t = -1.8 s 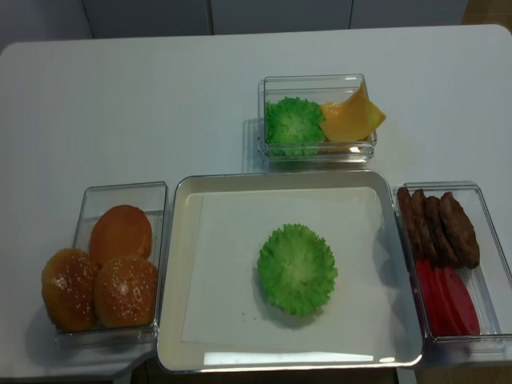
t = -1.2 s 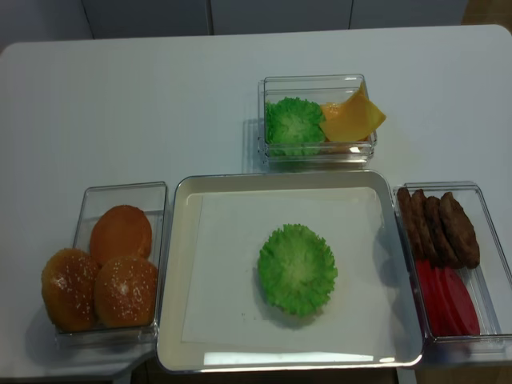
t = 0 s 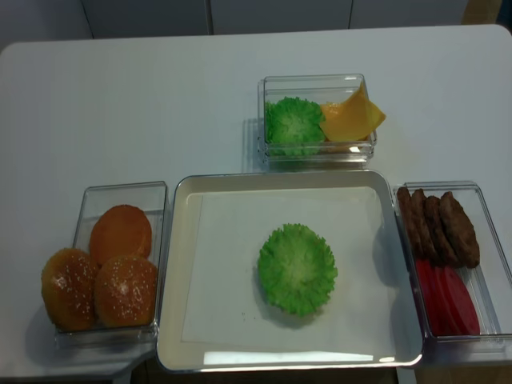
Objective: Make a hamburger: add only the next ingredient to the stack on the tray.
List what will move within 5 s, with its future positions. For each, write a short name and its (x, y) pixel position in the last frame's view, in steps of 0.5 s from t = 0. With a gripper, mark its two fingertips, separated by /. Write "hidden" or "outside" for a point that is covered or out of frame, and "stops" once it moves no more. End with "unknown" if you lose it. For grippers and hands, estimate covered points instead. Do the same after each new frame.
red tomato slice: (432, 297) (432, 297) (432, 297) (432, 297) (432, 297) (432, 297) (434, 297) (435, 296) (435, 289) (421, 255) (383, 237)
black robot gripper: outside outside (485, 269)/(510, 264) (463, 280)/(488, 274) (441, 292)/(464, 283) (418, 304)/(439, 293) (422, 300)/(438, 293) (427, 295)/(438, 292) (426, 286)/(438, 283) (413, 251)/(427, 248) (375, 236)/(388, 231)

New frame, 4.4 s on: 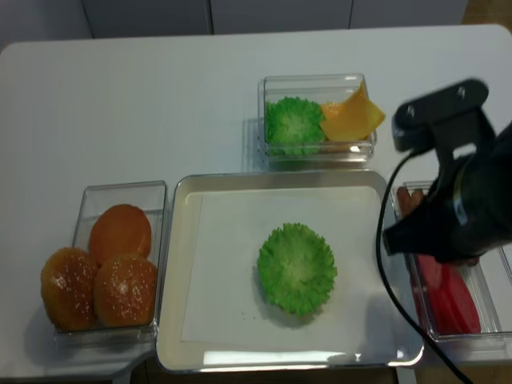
red tomato slice: (429, 258) (390, 241) (352, 223) (327, 235) (322, 242) (316, 253) (310, 264) (308, 268) stops
black robot gripper: (421, 254)/(434, 251) (382, 239)/(396, 234) (344, 224)/(357, 218) (320, 237)/(332, 230) (314, 246)/(326, 238) (305, 259)/(334, 237) (296, 272)/(341, 236) (337, 241)/(384, 213) (417, 207)/(452, 198) (499, 292)/(510, 286) outside

